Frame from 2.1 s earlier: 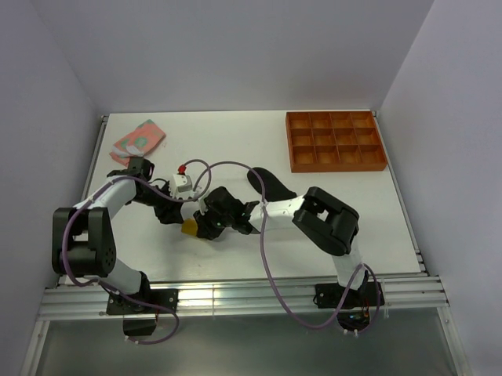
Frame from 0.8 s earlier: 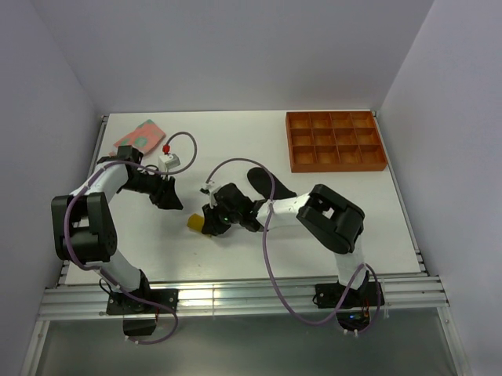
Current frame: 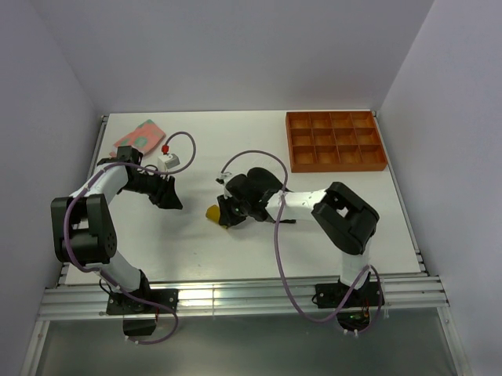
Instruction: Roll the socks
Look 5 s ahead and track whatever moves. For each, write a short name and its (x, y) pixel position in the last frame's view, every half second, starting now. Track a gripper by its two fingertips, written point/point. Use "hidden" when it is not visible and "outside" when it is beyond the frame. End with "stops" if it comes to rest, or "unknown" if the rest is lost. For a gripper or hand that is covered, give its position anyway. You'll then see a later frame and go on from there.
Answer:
yellow rolled sock: (217, 216) (224, 207) (233, 193) (271, 157) hidden hidden hidden hidden hidden hidden hidden
robot's right gripper: (222, 222)/(225, 221) (232, 217)/(236, 216) (235, 199)/(238, 198) (271, 166)/(275, 165) (311, 145)/(315, 145) (313, 143)/(316, 143) (311, 149)/(314, 148) (304, 156)/(307, 156) (297, 161)/(300, 160) (294, 163)/(298, 163) (295, 165)/(298, 166)

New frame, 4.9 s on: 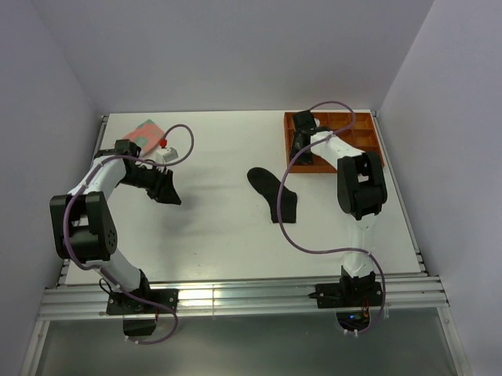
black sock: (274, 194) (274, 194) (274, 194) (274, 194) (274, 194) (262, 195) (243, 196) (224, 197) stops
robot's left gripper: (177, 198)/(181, 202) (176, 196)/(180, 200) (176, 196)/(180, 200) (176, 195)/(180, 199) (175, 191)/(180, 196) (171, 185)/(180, 194) (168, 186)/(178, 196) (172, 191)/(182, 203) (190, 197)/(198, 211) (204, 202)/(210, 220) (224, 218)/(227, 235)
robot's right gripper: (294, 163)/(297, 163) (295, 166)/(302, 168) (295, 168)/(306, 170) (296, 162)/(307, 164) (274, 187)/(283, 187) (274, 203)/(283, 202) (246, 201)/(254, 200) (221, 207)/(230, 207) (220, 208)/(231, 208) (239, 193)/(251, 196) (264, 198)/(275, 202)

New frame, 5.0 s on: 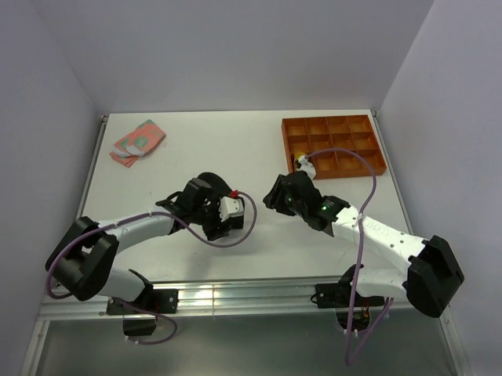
black sock: (222, 200) (222, 200) (222, 200) (222, 200) (222, 200) (223, 201) (223, 201) (222, 200) (222, 199) (221, 211) (220, 224)
robot's left gripper: (225, 217)/(229, 234) (237, 210)/(242, 225) (236, 210)/(243, 224) (228, 206)/(235, 219) (225, 220)/(230, 234) (227, 222)/(230, 235) (228, 219)/(231, 231) (226, 215)/(230, 228) (227, 215)/(231, 227) (230, 221)/(231, 221) (218, 245)/(218, 245)
robot's right gripper: (265, 199)/(276, 203) (271, 202)/(281, 206) (272, 209)/(283, 212) (272, 211)/(282, 214) (273, 210)/(283, 213) (274, 213)/(285, 215) (274, 213)/(284, 216) (273, 214)/(284, 216) (273, 214)/(284, 217) (273, 217)/(283, 218) (254, 224)/(264, 222)

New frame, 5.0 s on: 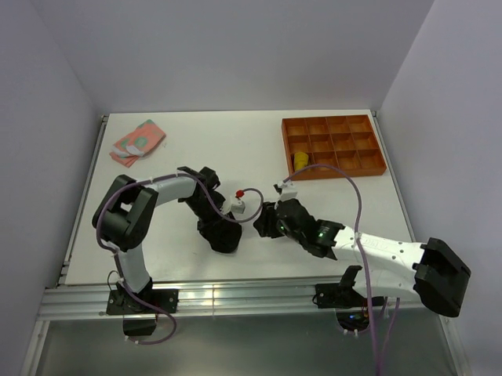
robot's left gripper: (218, 245)/(218, 245) (213, 246)/(213, 247) (213, 246)/(213, 247) (213, 247)/(213, 248) (213, 247)/(213, 248) (215, 244)/(215, 246) (218, 218)/(220, 222) (213, 211)/(216, 216) (219, 217)/(221, 225) (222, 219)/(224, 231) (223, 231)/(224, 243)
robot's right gripper: (254, 224)/(264, 222) (228, 249)/(237, 242) (215, 253)/(224, 245) (216, 251)/(224, 243) (217, 251)/(224, 243) (222, 249)/(222, 249) (226, 254)/(226, 254) (231, 246)/(231, 246) (229, 242)/(229, 242) (228, 241)/(228, 241) (227, 237)/(227, 237)

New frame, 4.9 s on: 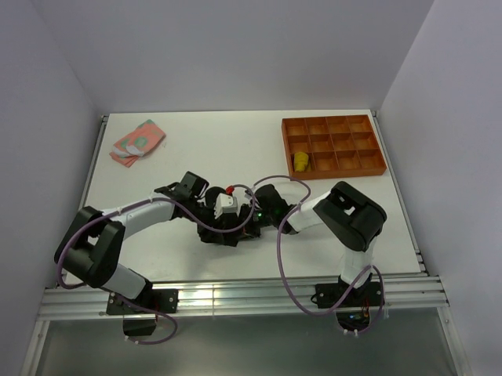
black sock: (224, 217) (224, 215) (224, 217) (224, 217) (224, 221) (220, 229) (218, 231) stops
robot's left gripper: (223, 230)/(224, 242) (223, 235)/(224, 244) (225, 240)/(225, 240) (225, 239)/(225, 240) (222, 243)/(222, 243) (218, 252)/(218, 253) stops
robot's right gripper: (227, 238)/(227, 238) (226, 236)/(226, 236) (229, 238)/(229, 238) (236, 228)/(241, 229) (247, 221)/(253, 221) (231, 241)/(238, 238) (220, 251)/(227, 245) (211, 254)/(218, 248) (211, 255)/(217, 249) (212, 267)/(218, 261) (215, 274)/(220, 267)

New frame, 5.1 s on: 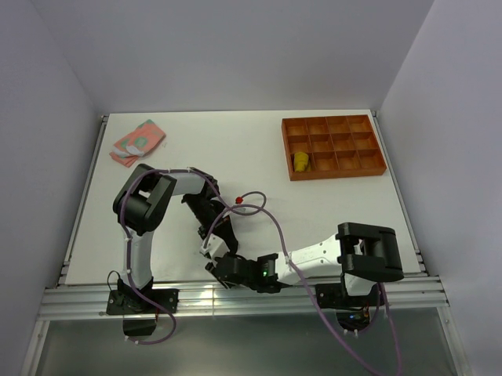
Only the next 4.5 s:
robot's left gripper: (218, 255)/(218, 256) (218, 256)/(218, 256) (218, 256)/(218, 256) (217, 256)/(217, 256) (215, 258)/(216, 258) (213, 260)/(213, 260) (213, 259)/(213, 260) (220, 242)/(220, 242) (209, 212)/(210, 212) (195, 206)/(198, 213)
robot's right gripper: (215, 273)/(220, 266) (216, 263)/(222, 256) (217, 265)/(221, 259) (217, 263)/(223, 255) (219, 266)/(224, 258) (215, 264)/(221, 255) (217, 263)/(219, 259) (218, 262)/(218, 262) (222, 258)/(222, 258) (225, 253)/(225, 253)

